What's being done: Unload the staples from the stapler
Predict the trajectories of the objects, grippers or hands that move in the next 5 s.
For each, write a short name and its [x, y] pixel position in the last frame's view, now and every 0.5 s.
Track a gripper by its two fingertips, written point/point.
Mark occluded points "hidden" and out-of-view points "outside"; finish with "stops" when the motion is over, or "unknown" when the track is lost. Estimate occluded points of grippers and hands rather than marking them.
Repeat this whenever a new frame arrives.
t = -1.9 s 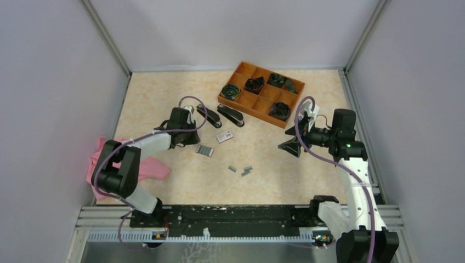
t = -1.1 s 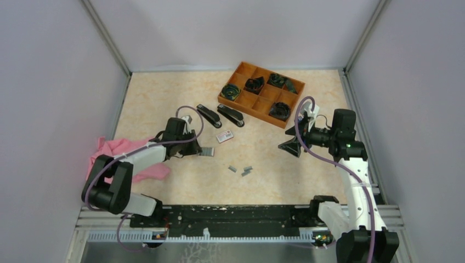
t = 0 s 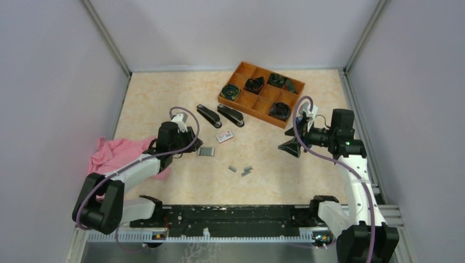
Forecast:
robot's left gripper: [198, 142]/[202, 142] [200, 144]/[201, 144] [201, 144]/[202, 144] [200, 138]/[202, 138] [201, 143]/[202, 143] [202, 149]/[203, 149] [203, 147]/[205, 147] [215, 159]/[220, 163] [219, 159]/[225, 175] [227, 158]/[230, 173] [237, 159]/[236, 172]
robot's right gripper: [278, 146]/[284, 133] [278, 146]/[284, 134] [278, 147]/[284, 134] [278, 147]/[284, 134] [278, 147]/[284, 134] [278, 147]/[284, 134] [278, 147]/[284, 134] [278, 148]/[283, 134] [277, 156]/[281, 138] [268, 168]/[266, 146] [270, 172]/[269, 150]

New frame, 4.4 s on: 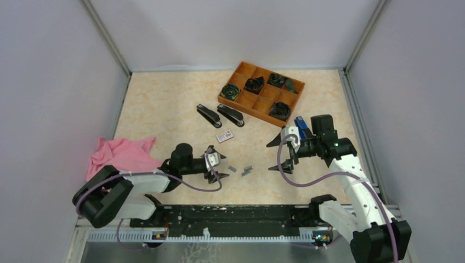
grey staple strip: [232, 169] hidden hidden hidden hidden hidden hidden [232, 169] hidden hidden [248, 146]
robot's left gripper: [226, 158]/[229, 174] [236, 159]/[236, 172] [231, 159]/[229, 174] [233, 163]/[230, 173] [232, 165]/[230, 172] [232, 168]/[231, 172] [232, 168]/[231, 173] [232, 169]/[232, 171] [233, 167]/[233, 169] [242, 156]/[242, 158] [246, 147]/[246, 149]
robot's right gripper: [268, 167]/[267, 146] [270, 172]/[269, 150] [270, 172]/[269, 150] [271, 171]/[270, 150] [271, 171]/[270, 150] [271, 172]/[270, 150] [271, 172]/[270, 150] [271, 172]/[270, 150] [269, 169]/[269, 148] [263, 156]/[265, 140] [259, 140]/[260, 128]

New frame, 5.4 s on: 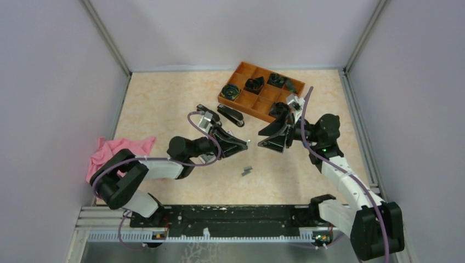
grey staple strip: [248, 142] [251, 144] [252, 146] [252, 149] [254, 150] stops
robot's left gripper: [247, 144]/[247, 146] [250, 145]/[250, 146] [251, 145]/[251, 147] [251, 142]/[251, 149] [224, 137]/[232, 147] [203, 146]/[208, 147] [201, 148]/[202, 148] [204, 150]/[205, 150] [209, 154]/[210, 154] [201, 143]/[206, 143] [199, 156]/[204, 155]
robot's right gripper: [258, 142]/[258, 132] [254, 144]/[254, 137] [251, 143]/[251, 139] [251, 142]/[251, 141] [253, 143]/[253, 142] stops

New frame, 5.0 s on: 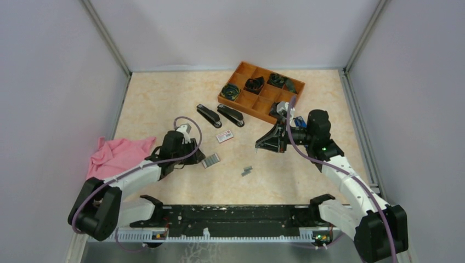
small open tray of staples: [211, 161] [216, 161] [221, 162] [226, 162] [228, 162] stops
grey staple strip: [256, 150] [256, 150] [256, 150] [254, 150] [251, 150] [250, 148] [246, 151] [240, 156] hidden hidden hidden
robot's left gripper: [199, 156]/[205, 156] [207, 160]/[211, 160] [214, 159]/[217, 159] [223, 159]/[226, 159] [223, 154]/[227, 154] [224, 156]/[229, 156] [229, 154]/[233, 154] [204, 143]/[216, 149] [192, 149]/[206, 153] [191, 154]/[205, 156] [192, 155]/[206, 157]
robot's right gripper: [256, 143]/[256, 141] [256, 143]/[256, 141] [256, 143]/[256, 141] [255, 143]/[256, 142] [248, 143]/[249, 141] [247, 143]/[247, 142] [246, 144]/[246, 142] [235, 155]/[236, 153] [227, 155]/[227, 153] [228, 158]/[229, 157] [229, 158]/[230, 157]

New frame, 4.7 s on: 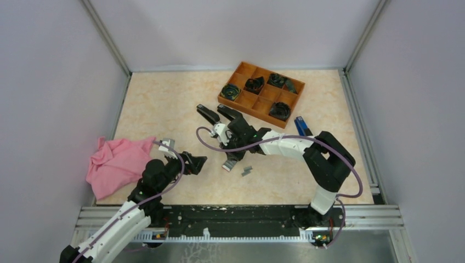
robot's left gripper: [191, 154]/[206, 157] [193, 156]/[206, 158] [193, 155]/[207, 158] [194, 156]/[207, 158] [194, 157]/[208, 159] [199, 158]/[210, 161] [203, 161]/[214, 164] stops

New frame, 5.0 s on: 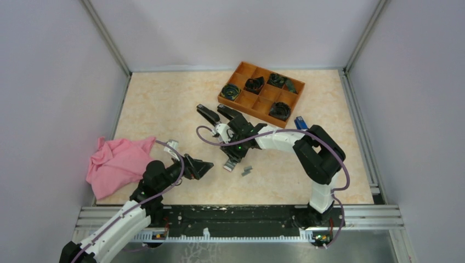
robot's left gripper: [203, 161]/[213, 164] [205, 160]/[214, 164] [228, 170]/[233, 180] [240, 169]/[245, 175] [241, 169]/[247, 176] [243, 172]/[246, 177] [247, 177]/[249, 180] [247, 174]/[250, 184] [225, 166]/[237, 182] [201, 153]/[216, 159] [201, 159]/[212, 161]
robot's right gripper: [232, 161]/[235, 155] [231, 154]/[237, 144] [250, 133]/[254, 122] [265, 132]/[270, 123] [265, 132]/[270, 123] [265, 132]/[270, 123] [268, 130]/[273, 122] [272, 129]/[277, 120] [269, 151]/[271, 133] [256, 180]/[250, 168] [251, 183]/[246, 176]

